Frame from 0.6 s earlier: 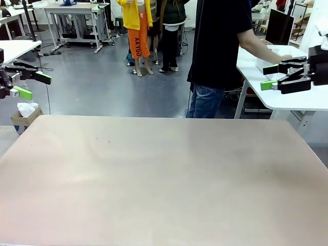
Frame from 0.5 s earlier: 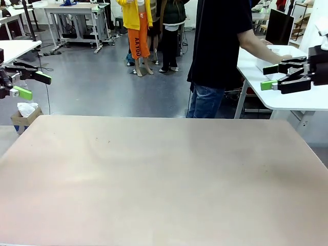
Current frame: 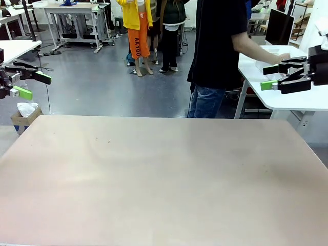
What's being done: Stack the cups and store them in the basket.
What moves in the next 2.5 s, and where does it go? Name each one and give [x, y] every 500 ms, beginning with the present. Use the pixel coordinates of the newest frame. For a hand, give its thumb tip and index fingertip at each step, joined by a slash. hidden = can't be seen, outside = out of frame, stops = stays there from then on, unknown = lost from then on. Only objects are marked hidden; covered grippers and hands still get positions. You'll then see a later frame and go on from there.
human hand: [290, 54]/[292, 61] [243, 80]/[241, 87] [234, 84]/[232, 90] [225, 88]/[222, 94] [216, 92]/[212, 98] [219, 92]/[216, 97]

